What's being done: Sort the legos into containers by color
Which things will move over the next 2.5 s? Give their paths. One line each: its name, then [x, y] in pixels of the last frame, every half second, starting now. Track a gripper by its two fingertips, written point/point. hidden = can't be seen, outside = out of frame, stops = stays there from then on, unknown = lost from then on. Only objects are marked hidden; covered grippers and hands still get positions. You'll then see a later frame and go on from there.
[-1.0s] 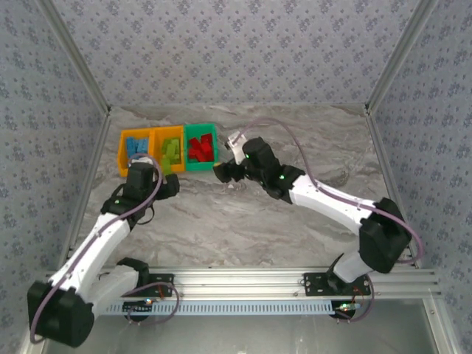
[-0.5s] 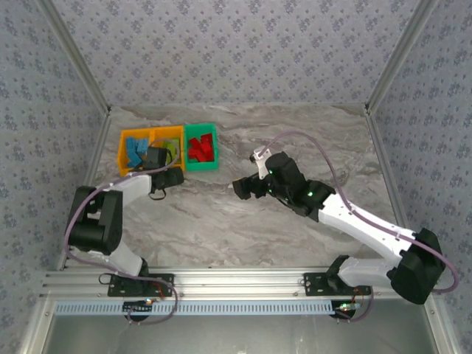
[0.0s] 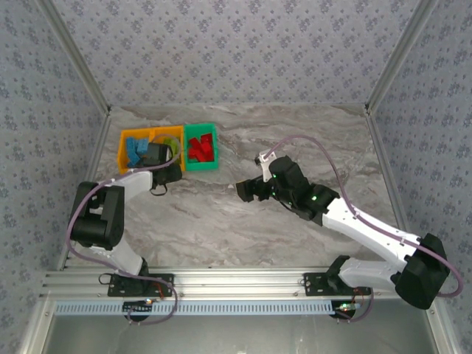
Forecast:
robot's left gripper: [167, 174]/[176, 172] [168, 172]/[174, 170] [164, 147]/[171, 146] [155, 148]/[169, 145] [131, 186]/[156, 182] [132, 178]/[157, 175]
robot's right gripper: [240, 183]/[263, 173] [239, 183]/[263, 174] [238, 184]/[263, 175] [273, 172]/[301, 169] [327, 180]/[353, 185] [318, 174]/[343, 177]

